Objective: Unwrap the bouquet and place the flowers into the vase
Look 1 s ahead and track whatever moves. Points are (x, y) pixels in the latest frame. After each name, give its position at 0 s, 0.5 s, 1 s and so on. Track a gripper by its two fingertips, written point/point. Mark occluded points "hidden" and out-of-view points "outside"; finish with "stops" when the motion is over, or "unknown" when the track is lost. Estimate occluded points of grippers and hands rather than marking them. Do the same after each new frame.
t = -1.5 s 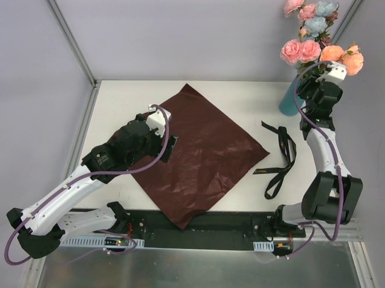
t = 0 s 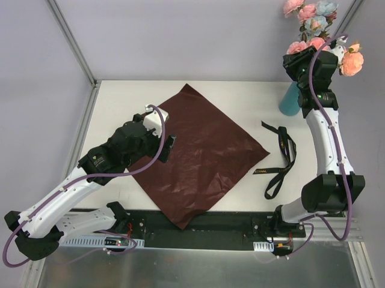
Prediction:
robot's right gripper: (286, 56)/(290, 61) (266, 104)/(270, 107) (254, 146)/(271, 156)

